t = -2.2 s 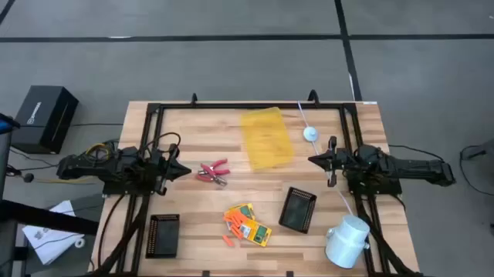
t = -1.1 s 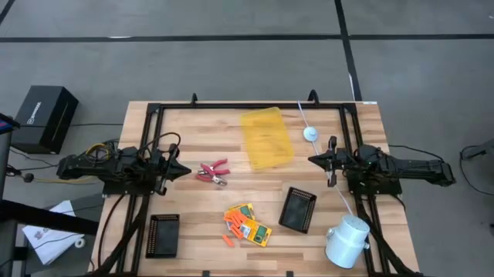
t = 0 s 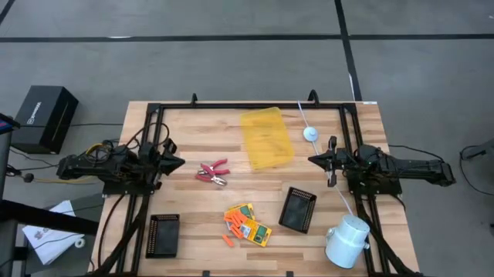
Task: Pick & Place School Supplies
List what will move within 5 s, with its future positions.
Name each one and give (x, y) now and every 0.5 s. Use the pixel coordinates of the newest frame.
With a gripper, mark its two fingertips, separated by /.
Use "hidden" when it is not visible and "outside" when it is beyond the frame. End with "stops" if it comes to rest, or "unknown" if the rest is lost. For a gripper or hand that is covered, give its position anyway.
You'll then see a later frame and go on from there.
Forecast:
robot's left gripper: (186, 161)/(186, 161) (185, 154)/(185, 154) (183, 151)/(183, 152) (181, 148)/(181, 149) (175, 142)/(175, 142) (182, 145)/(182, 145) (215, 158)/(215, 159) (234, 175)/(234, 175) (224, 142)/(224, 142) (224, 133)/(225, 137) (216, 161)/(216, 170)
robot's right gripper: (308, 158)/(308, 158) (308, 158)/(308, 158) (308, 158)/(308, 158) (308, 158)/(308, 158) (353, 134)/(353, 134) (348, 122)/(348, 122) (328, 111)/(328, 111) (308, 103)/(308, 103) (284, 102)/(284, 102) (274, 100)/(276, 93) (275, 99)/(279, 90)

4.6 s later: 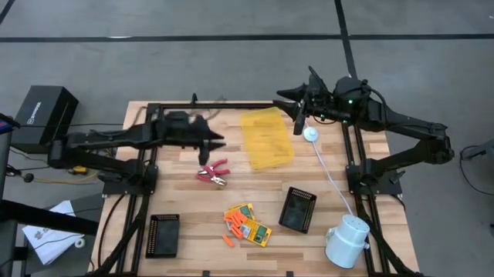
robot's left gripper: (224, 140)/(225, 147) (213, 163)/(212, 171) (207, 163)/(206, 171) (206, 164)/(205, 172) (207, 161)/(205, 168) (207, 162)/(206, 169) (198, 167)/(197, 174) (205, 164)/(203, 172) (204, 167)/(204, 170) (205, 168)/(205, 168) (203, 161)/(203, 161)

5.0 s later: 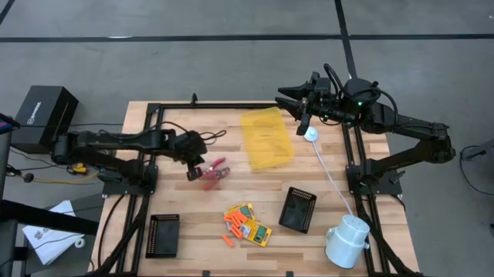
pink-handled wide-jaw pliers: (215, 177) (215, 177) (215, 177) (216, 179) (217, 178) (201, 184) (185, 190) (175, 203) (167, 219) (159, 234) (164, 239)
robot's left gripper: (203, 161)/(203, 161) (204, 172)/(204, 175) (209, 175)/(210, 182) (210, 178)/(210, 179) (212, 177)/(212, 178) (191, 168)/(191, 169) (178, 187)/(178, 188) (168, 204)/(168, 205) (164, 208)/(163, 209) (163, 222)/(162, 222) (166, 237)/(165, 237)
robot's right gripper: (275, 98)/(278, 90) (276, 96)/(279, 87) (276, 96)/(279, 87) (276, 97)/(278, 88) (276, 96)/(278, 88) (276, 96)/(278, 88) (276, 97)/(278, 88) (276, 96)/(279, 87) (282, 80)/(286, 73) (281, 92)/(285, 84) (279, 102)/(283, 93)

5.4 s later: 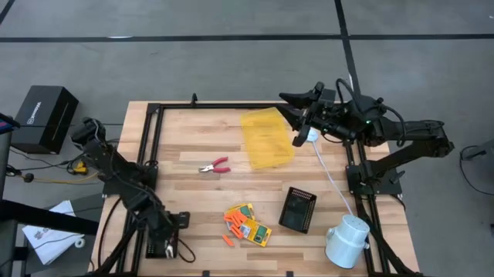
pink-handled wide-jaw pliers: (168, 244) (171, 232) (173, 228) stops
robot's left gripper: (174, 230)/(173, 231) (172, 222)/(169, 222) (176, 218)/(172, 219) (197, 192)/(193, 196) (202, 173)/(202, 179) (205, 162)/(207, 175) (205, 163)/(207, 173) (204, 159)/(206, 169) (204, 161)/(207, 170) (205, 163)/(207, 173) (206, 165)/(207, 168)
robot's right gripper: (276, 104)/(279, 95) (274, 104)/(278, 95) (275, 102)/(279, 93) (283, 92)/(287, 82) (286, 87)/(291, 77) (286, 86)/(291, 76) (284, 93)/(289, 82) stops

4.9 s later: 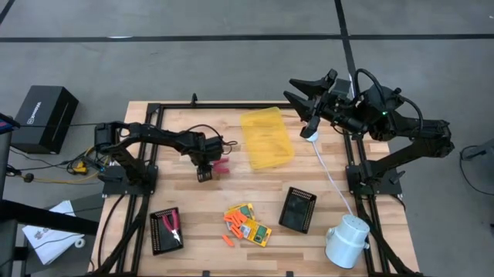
pink-handled cutting pliers: (215, 165) (218, 158) (201, 172) (182, 195) (163, 218) (163, 231) (166, 237) (167, 239) (168, 237) (169, 235) (170, 233)
robot's left gripper: (206, 164)/(207, 170) (211, 160)/(211, 163) (191, 173)/(190, 177) (164, 192)/(161, 195) (156, 206)/(152, 208) (162, 215)/(158, 217) (164, 222)/(160, 224) (166, 224)/(162, 226) (173, 217)/(159, 225) (174, 202)/(166, 210) (200, 167)/(201, 175)
robot's right gripper: (285, 92)/(290, 81) (285, 89)/(290, 79) (285, 83)/(291, 74) (283, 81)/(288, 73) (267, 91)/(272, 82) (262, 95)/(267, 85) (261, 96)/(267, 86) (261, 96)/(267, 86) (261, 96)/(267, 86) (267, 84)/(273, 73) (276, 80)/(282, 70)

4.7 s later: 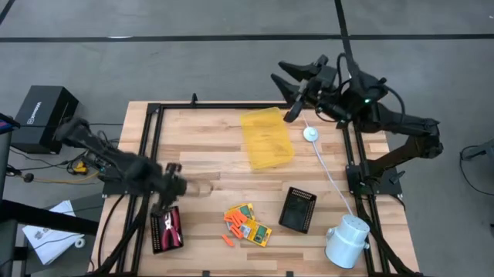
robot's left gripper: (182, 189)/(180, 198) (210, 154)/(211, 162) (226, 146)/(229, 153) (228, 146)/(231, 153) (228, 147)/(231, 153) (229, 154)/(231, 161) (230, 159)/(231, 166) (230, 160)/(231, 167) stops
robot's right gripper: (273, 73)/(280, 63) (277, 100)/(283, 92) (277, 151)/(281, 143) (269, 173)/(272, 166) (265, 185)/(269, 180) (246, 202)/(251, 198) (248, 212)/(252, 208) (249, 210)/(254, 205) (250, 209)/(255, 205) (249, 208)/(254, 204) (244, 212)/(248, 209)

